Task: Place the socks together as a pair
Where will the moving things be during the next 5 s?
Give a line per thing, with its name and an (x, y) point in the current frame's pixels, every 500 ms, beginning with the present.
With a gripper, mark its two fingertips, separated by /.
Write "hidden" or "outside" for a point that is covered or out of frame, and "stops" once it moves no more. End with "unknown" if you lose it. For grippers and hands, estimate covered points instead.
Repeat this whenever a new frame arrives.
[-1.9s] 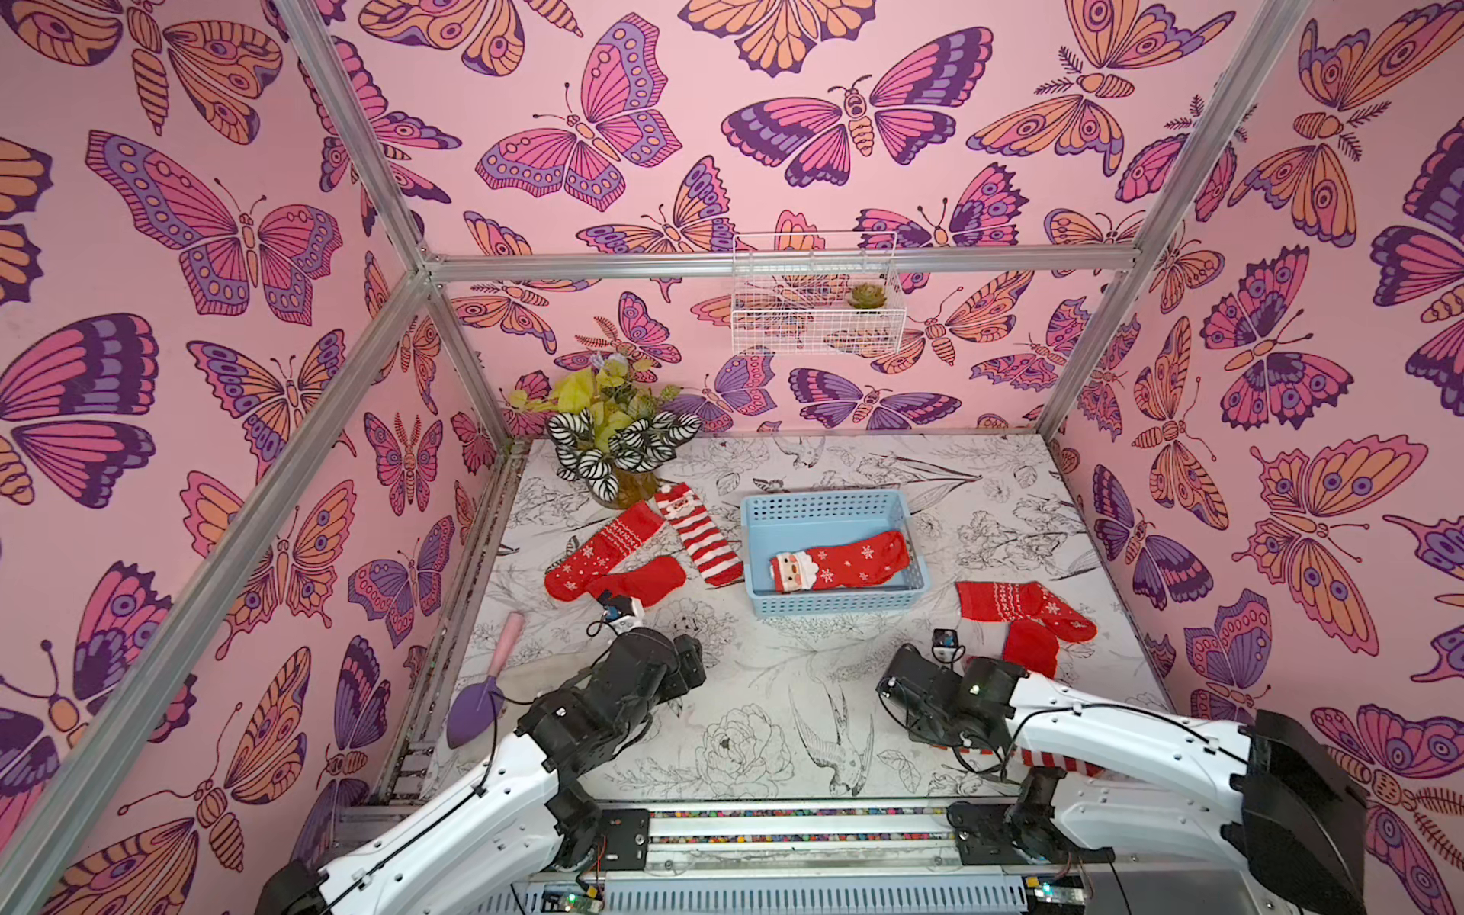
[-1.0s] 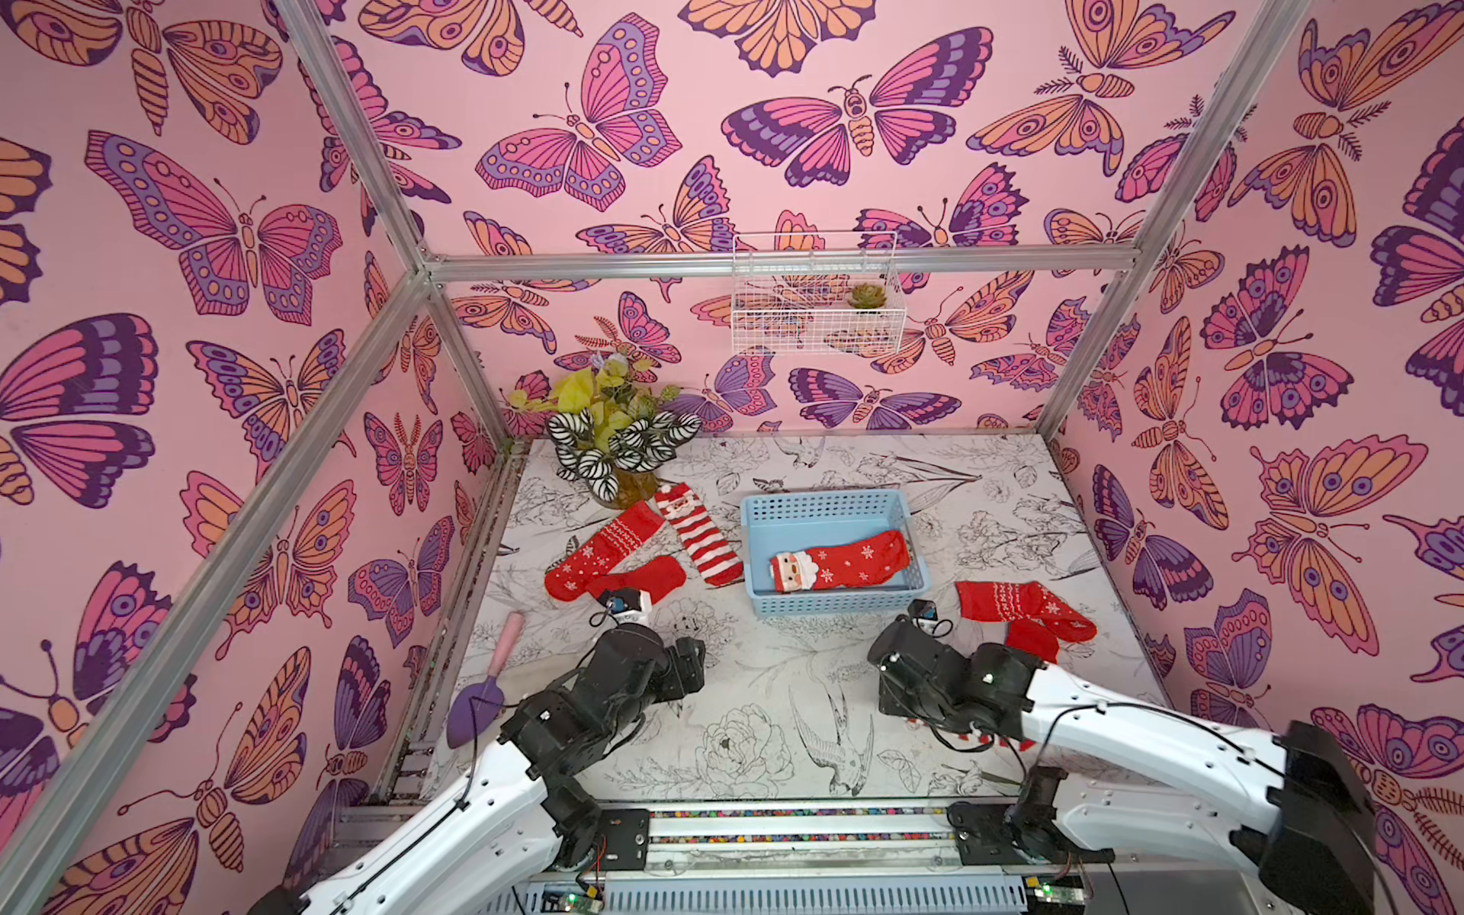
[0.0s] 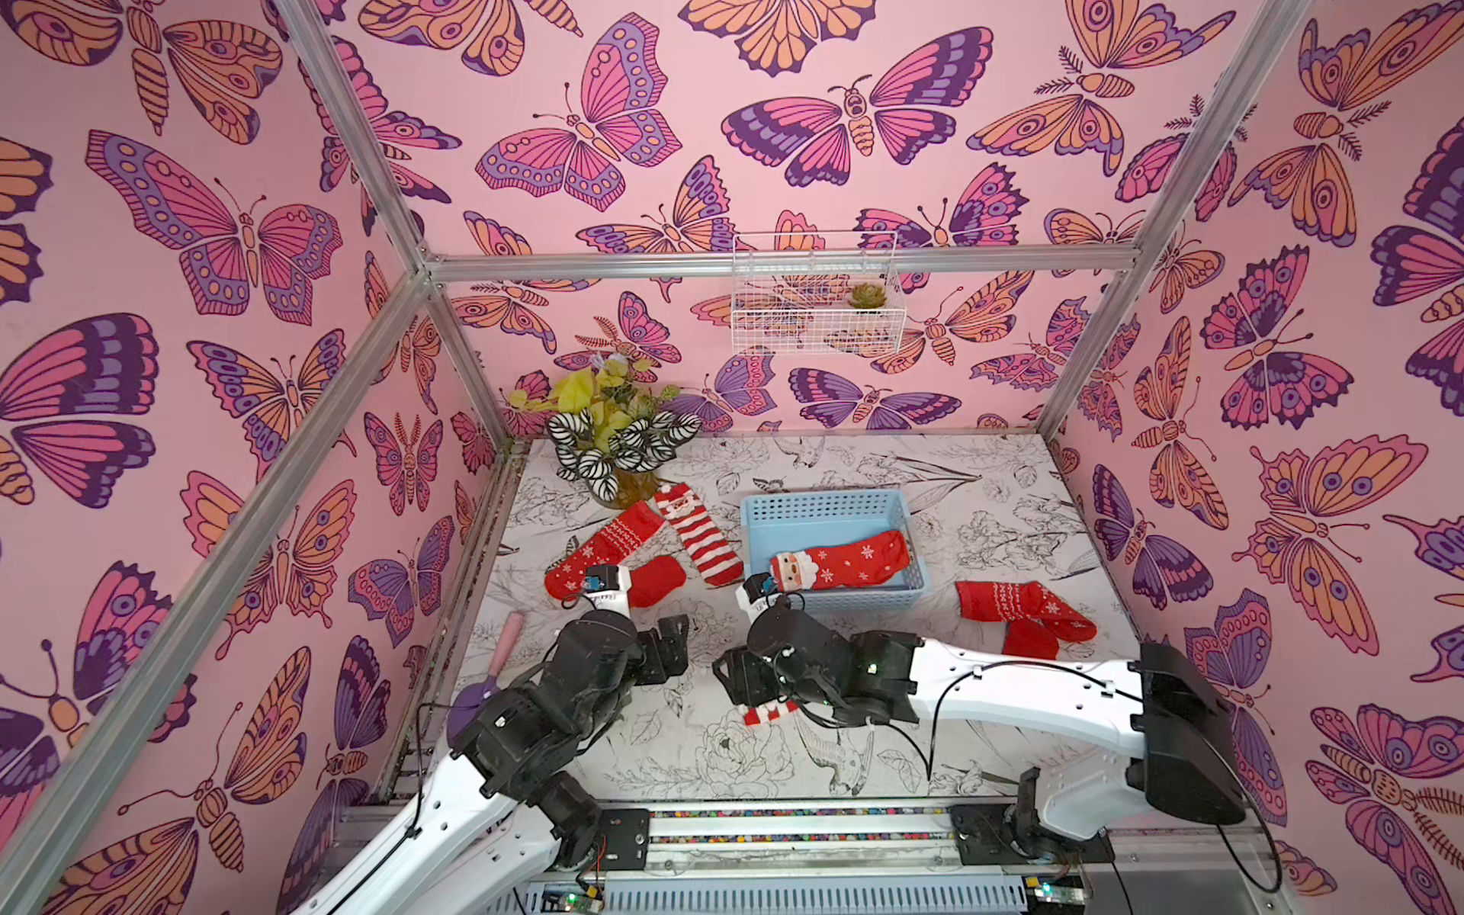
robot's left gripper: (633, 625)/(687, 619) (696, 674)/(738, 667) (716, 714)/(748, 703) (721, 714)/(743, 704) (734, 697)/(735, 697) (717, 680)/(720, 679) (682, 626)/(721, 616) (692, 580)/(723, 572) (699, 568)/(721, 561) (705, 574)/(724, 566) (715, 573)/(718, 571)
robot's right gripper: (714, 665)/(749, 654) (856, 660)/(891, 664) (870, 658)/(898, 666) (870, 661)/(888, 667) (875, 662)/(876, 662) (870, 678)/(871, 679) (880, 630)/(908, 635) (890, 618)/(919, 614) stops

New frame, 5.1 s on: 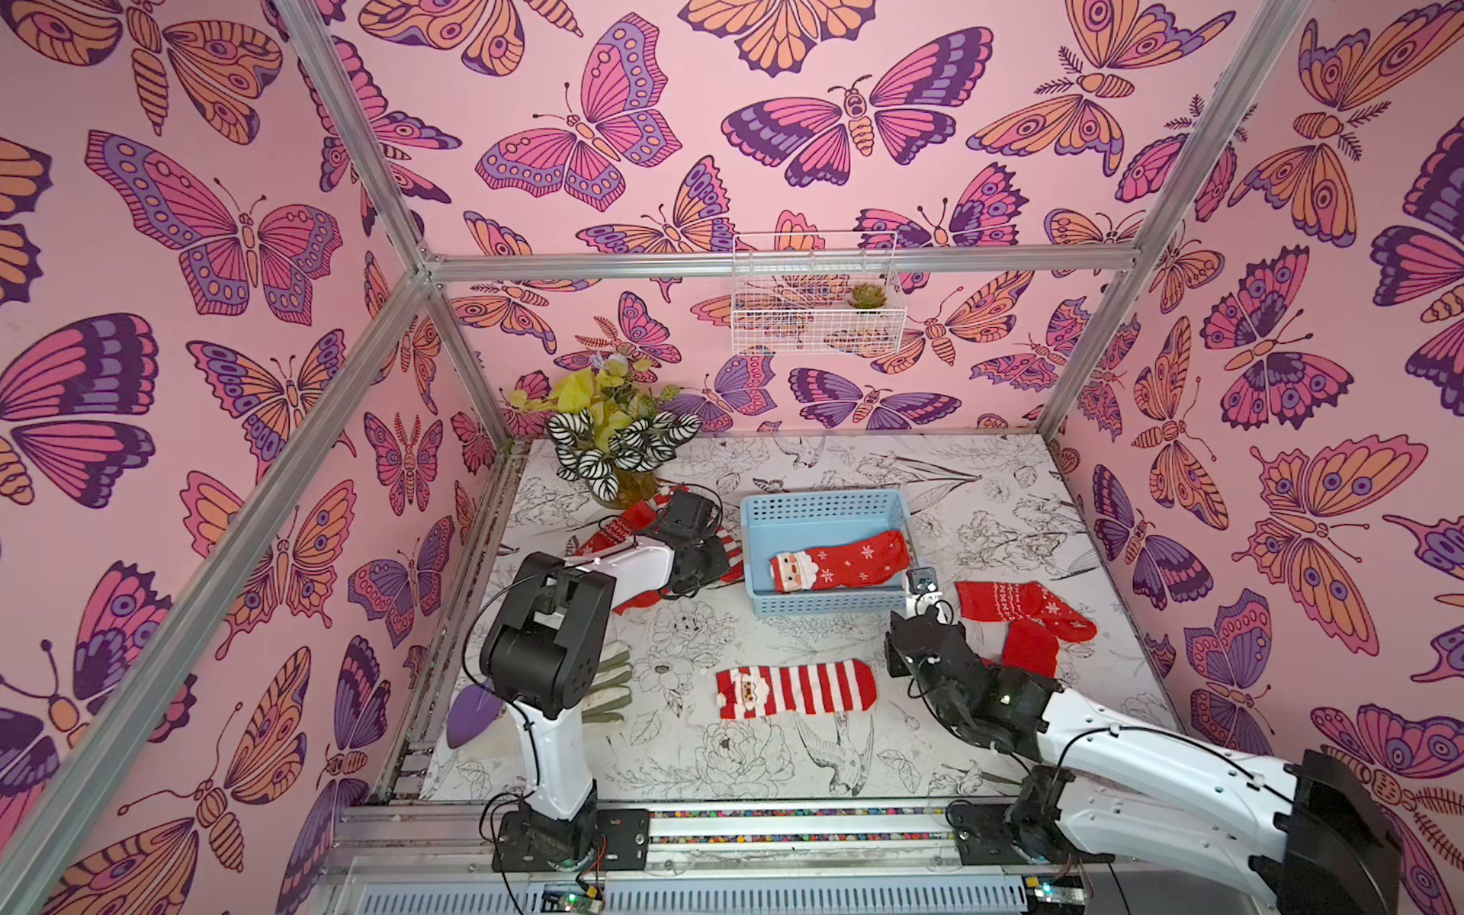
red and white striped Santa sock: (796, 689) (796, 689) (796, 689) (796, 689) (796, 689) (796, 689) (796, 689) (796, 689) (808, 689) (826, 691) (828, 691)
red and white striped Santa sock: (700, 538) (705, 551) (723, 576) (729, 621) (729, 630) (731, 636) (717, 626) (734, 639) (809, 686) (839, 693) (839, 693)
robot's left gripper: (718, 571)/(719, 570) (716, 566)/(717, 565) (724, 573)/(725, 573) (726, 597)/(727, 596) (727, 607)/(728, 606) (728, 619)/(729, 619) (700, 643)/(732, 628) (615, 663)/(661, 642) (653, 701)/(692, 681) (707, 699)/(726, 690) (760, 683)/(777, 683)
robot's right gripper: (892, 614)/(911, 611) (887, 619)/(909, 616) (831, 628)/(853, 634) (768, 586)/(785, 602) (758, 593)/(775, 613) (754, 598)/(765, 613) (748, 596)/(749, 596) (721, 611)/(722, 611) (895, 688)/(895, 688) stops

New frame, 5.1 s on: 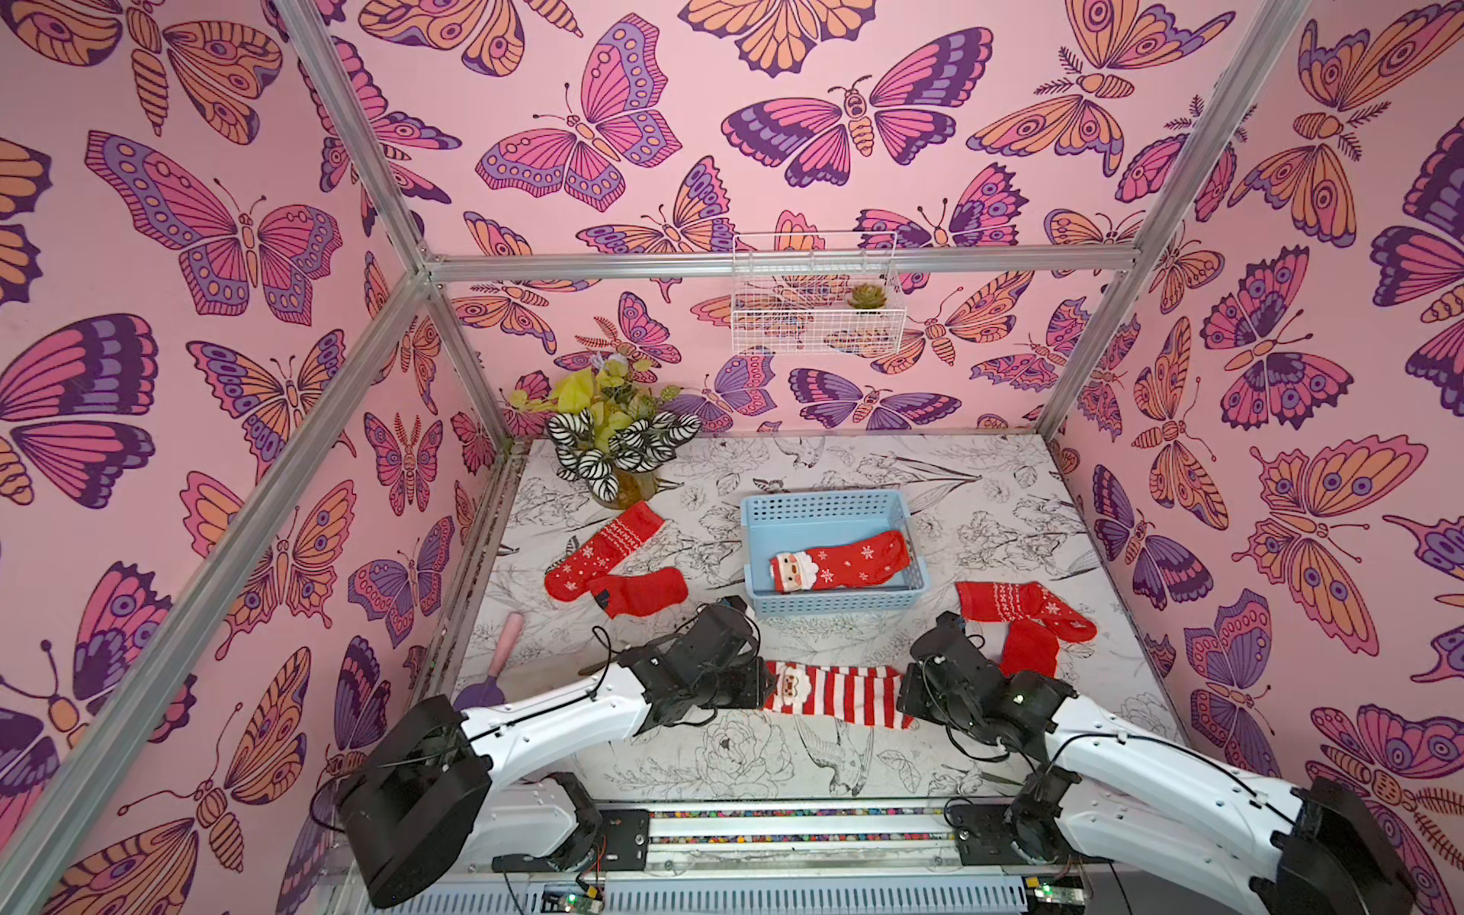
robot's right gripper: (901, 688)/(903, 689) (901, 689)/(902, 689) (896, 683)/(897, 684) (894, 659)/(895, 659) (888, 663)/(889, 664) (889, 668)/(890, 668) (888, 674)/(897, 676) (896, 679)/(896, 679) (896, 689)/(897, 689) stops

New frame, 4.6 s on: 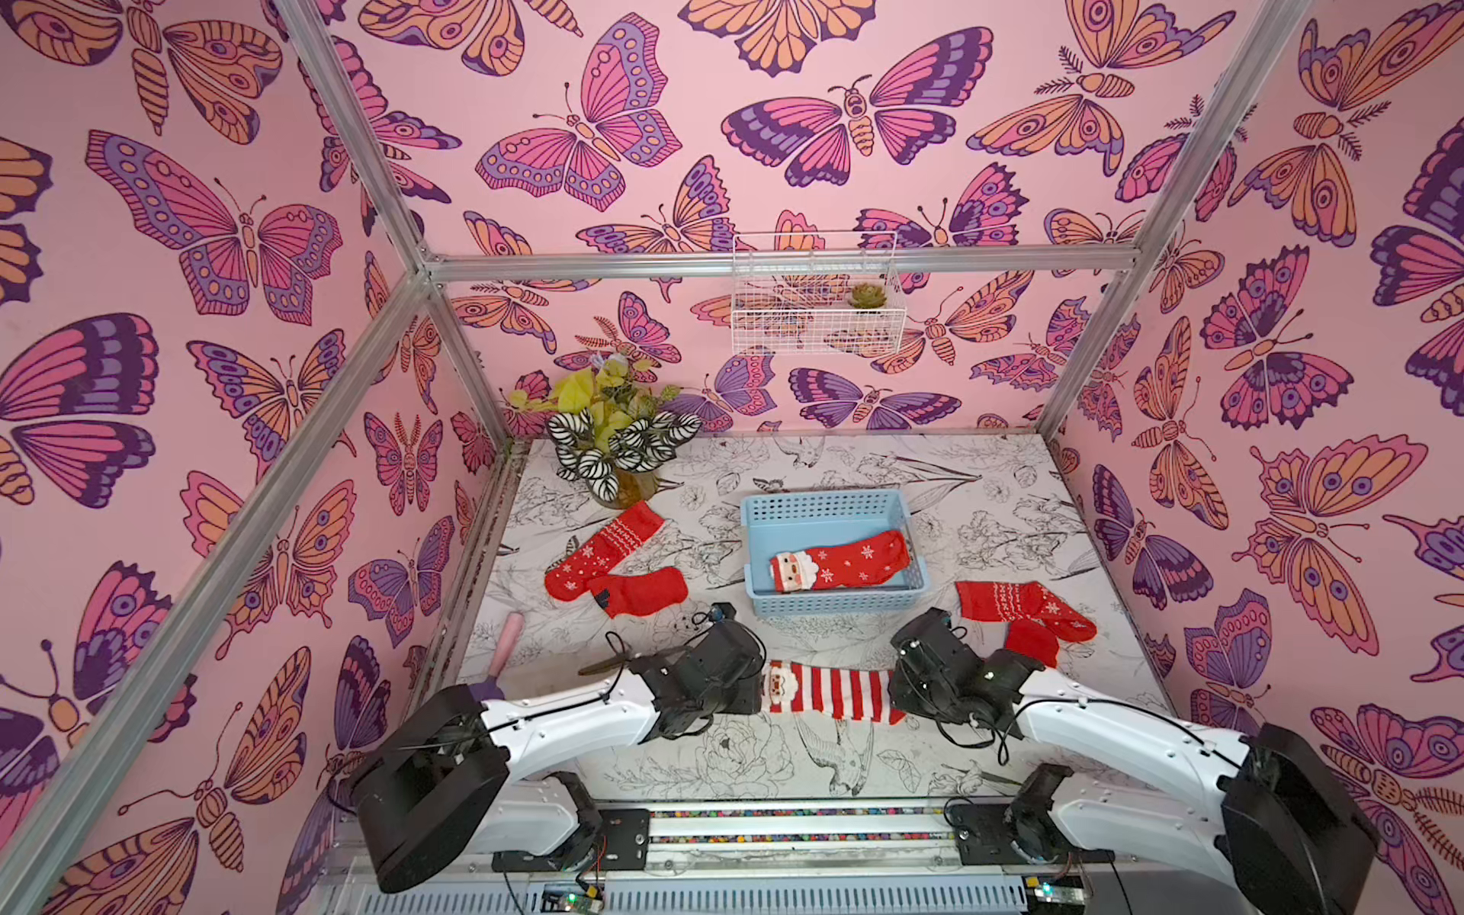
red and white striped Santa sock: (828, 689) (827, 689) (826, 689) (823, 668) (825, 606) (831, 560) stops
red and white striped Santa sock: (830, 689) (828, 689) (827, 689) (823, 668) (825, 605) (831, 558) stops
robot's left gripper: (731, 682)/(763, 683) (737, 689)/(763, 689) (754, 692)/(761, 691) (749, 674)/(752, 674) (759, 612)/(762, 612) (774, 557)/(776, 557) (777, 551)/(780, 551) (782, 553)/(785, 554) (779, 540)/(817, 549) (722, 587)/(760, 591) (688, 641)/(725, 638)
robot's right gripper: (888, 686)/(911, 694) (887, 690)/(901, 696) (890, 692)/(892, 692) (885, 661)/(887, 662) (902, 599)/(903, 599) (907, 534)/(908, 534) (894, 535)/(895, 535) (897, 535)/(900, 535) (901, 518)/(922, 519) (985, 572)/(1006, 582) (969, 594)/(986, 603)

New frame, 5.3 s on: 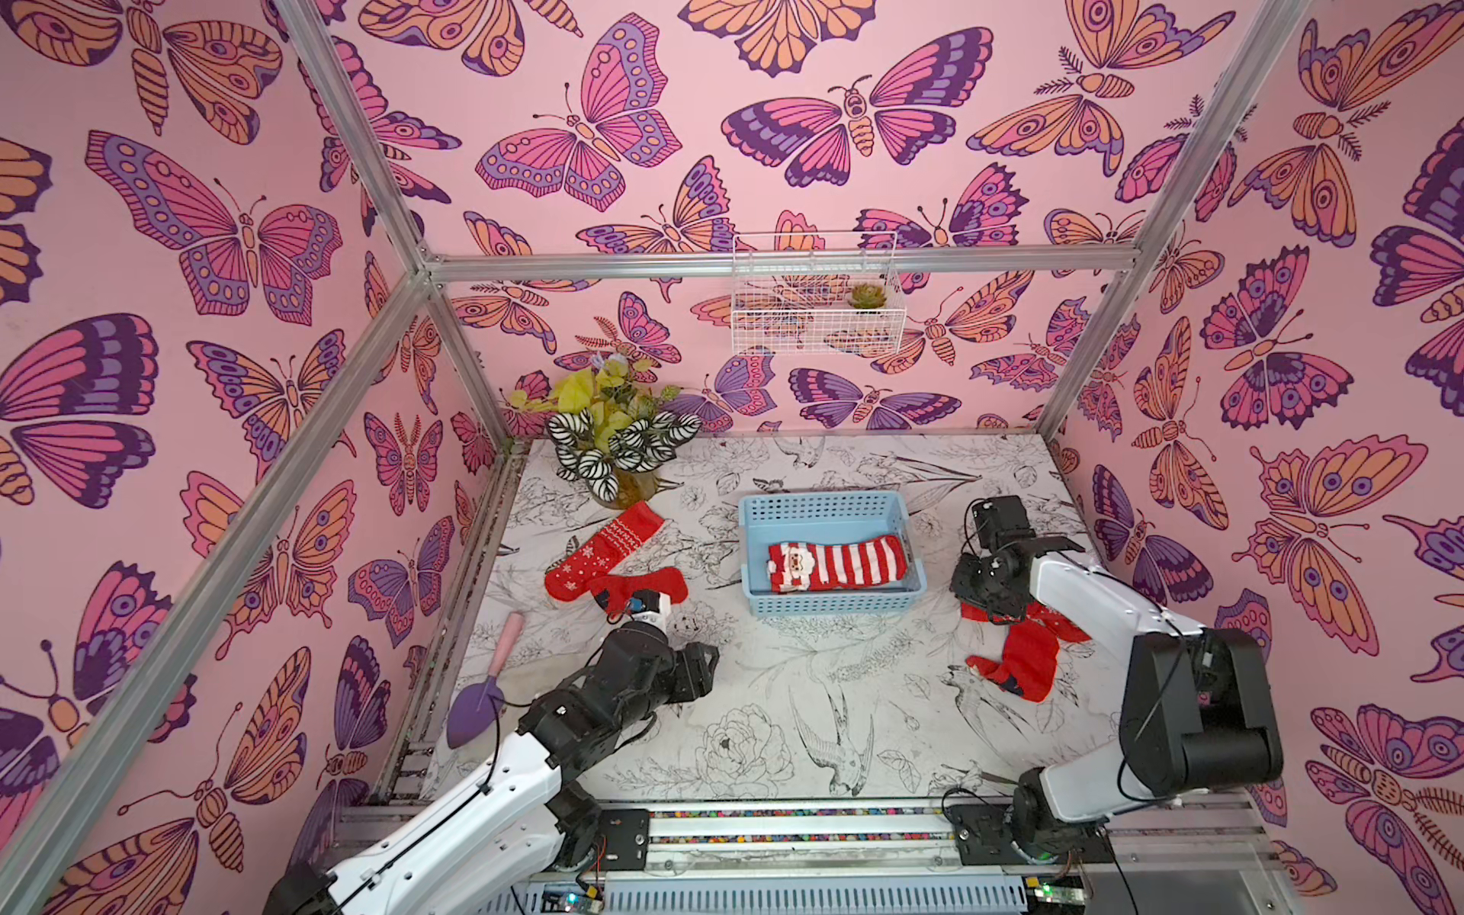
red snowflake sock with bear face: (1027, 606) (1027, 606) (1027, 604) (962, 548) (924, 580) (852, 613) (817, 620) (811, 625) (826, 639) (821, 637) (770, 636)
robot's left gripper: (681, 657)/(717, 651) (679, 658)/(715, 651) (689, 645)/(724, 642) (750, 613)/(785, 647) (780, 603)/(800, 660) (798, 587)/(811, 639) (807, 586)/(812, 635) (808, 589)/(808, 625) (810, 600)/(810, 603) (806, 592)/(808, 594) (738, 607)/(740, 608)
robot's right gripper: (962, 590)/(979, 597) (957, 598)/(971, 604) (969, 587)/(970, 588) (986, 530)/(986, 530) (928, 564)/(928, 564) (851, 603)/(852, 603) (830, 608)/(831, 607) (818, 611)/(819, 611) (830, 593)/(842, 588) (935, 567)/(972, 570) (951, 595)/(987, 603)

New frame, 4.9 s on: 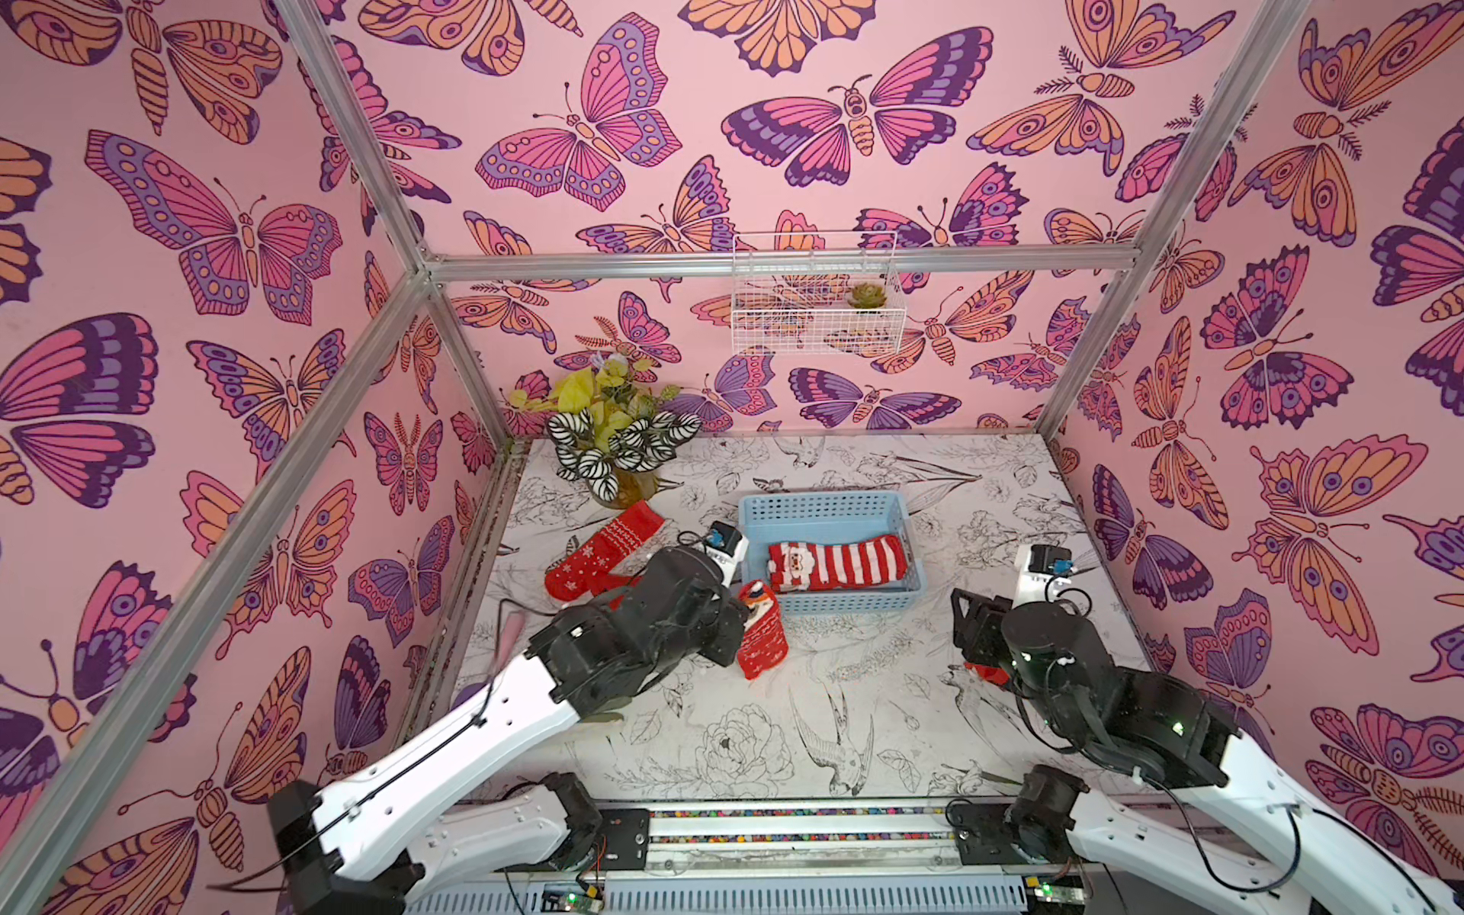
red snowflake sock with bear face: (762, 631) (823, 663) (795, 689) (780, 702) (780, 702) (787, 698) stops
robot's left gripper: (741, 606)/(743, 607) (813, 630)/(815, 630) (712, 668)/(755, 664) (684, 650)/(743, 654) (679, 650)/(736, 649) (662, 649)/(719, 641) (600, 621)/(649, 590) (563, 618)/(581, 587) (549, 608)/(560, 581) stops
robot's right gripper: (951, 591)/(987, 599) (957, 602)/(993, 613) (925, 624)/(954, 632) (869, 676)/(892, 681) (843, 697)/(861, 701) (858, 693)/(858, 693) (860, 662)/(882, 665) (875, 634)/(896, 631) stops

